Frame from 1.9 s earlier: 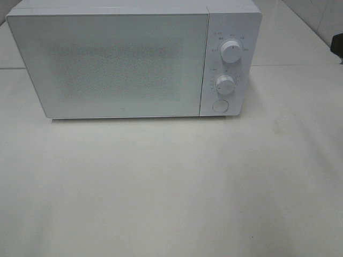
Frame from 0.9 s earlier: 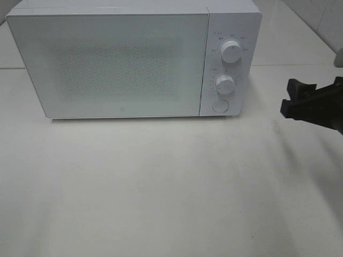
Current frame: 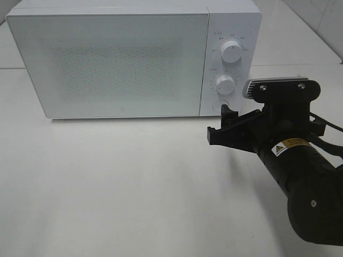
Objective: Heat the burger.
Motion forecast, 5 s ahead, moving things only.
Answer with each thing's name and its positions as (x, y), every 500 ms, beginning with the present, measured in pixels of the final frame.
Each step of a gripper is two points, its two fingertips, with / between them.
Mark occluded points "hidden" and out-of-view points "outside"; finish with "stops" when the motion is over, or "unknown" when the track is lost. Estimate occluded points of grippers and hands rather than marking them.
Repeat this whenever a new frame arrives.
white microwave door: (116, 65) (116, 65) (116, 65) (116, 65) (116, 65) (116, 65) (116, 65) (116, 65) (116, 65) (116, 65) (92, 89)
right gripper: (223, 107)/(228, 107) (253, 101)/(257, 104) (235, 118)/(236, 123) (228, 121)/(228, 125) (223, 111)/(223, 115) (221, 106)/(221, 110) (220, 104)/(220, 108) stops

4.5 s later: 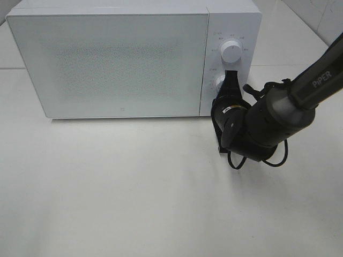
white microwave door: (116, 65) (92, 89) (68, 112) (57, 119) (49, 122) (43, 124) stops
right gripper: (219, 103)/(219, 107) (219, 104)/(219, 107) (218, 104)/(218, 108) (216, 105)/(217, 109) (214, 106)/(216, 110) (211, 115)/(213, 118) (200, 153)/(205, 155) (229, 158)/(235, 156) (230, 137)/(236, 139) (232, 116)/(238, 122) (215, 110)/(221, 123)

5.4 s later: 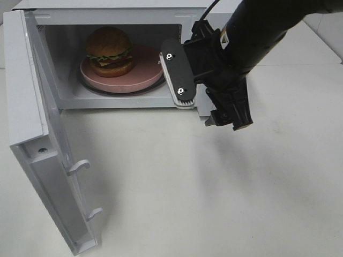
pink plate: (123, 68) (123, 68) (123, 68) (123, 68) (123, 68) (123, 68) (123, 68) (125, 68) (129, 68) (132, 71) (134, 77)
burger: (110, 52) (110, 52) (110, 52) (110, 52) (110, 52) (110, 52) (110, 52) (112, 52) (117, 52) (120, 55) (121, 59)
right gripper: (202, 106)/(207, 124) (178, 96)/(184, 116) (155, 86)/(161, 108) (137, 79)/(141, 101) (130, 77)/(134, 99) (128, 77)/(131, 98) (128, 83)/(129, 94) (129, 86)/(130, 91) (132, 86)/(132, 90) (136, 88)/(137, 92) (142, 94)/(143, 99)

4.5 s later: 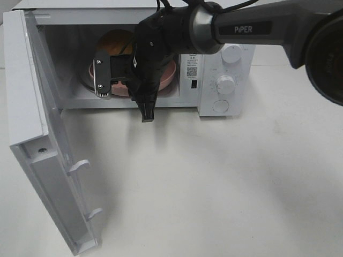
pink plate: (132, 71) (134, 77) (133, 84) (141, 89) (156, 93) (184, 98) (220, 106) (265, 107) (342, 96) (342, 107) (342, 128)
burger: (120, 55) (121, 59) (118, 64) (123, 68) (136, 70) (162, 71) (195, 74) (238, 68) (333, 57) (342, 67) hidden
right gripper: (136, 88)/(137, 92) (142, 94)/(143, 99) (147, 103)/(147, 108) (160, 110)/(160, 114) (179, 115)/(180, 120) (210, 123)/(211, 128) (245, 135)/(246, 143) (275, 144)/(277, 158) outside outside (342, 166)/(342, 172)

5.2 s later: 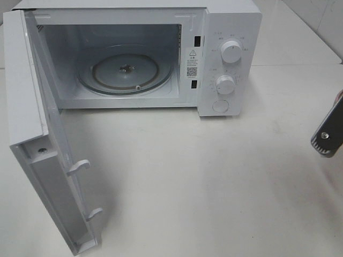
pink plate: (342, 137) hidden (342, 174) stops
right gripper: (342, 166)/(342, 172) (341, 173)/(342, 179) (330, 179)/(331, 185) (322, 180)/(321, 190) (322, 179)/(318, 193) outside outside outside outside outside outside

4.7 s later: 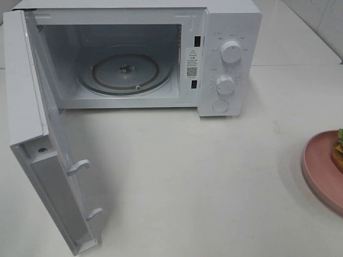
white microwave door: (43, 124) (43, 124) (43, 124) (43, 124) (43, 124) (43, 124) (43, 124) (43, 124) (43, 124) (43, 124) (76, 111)

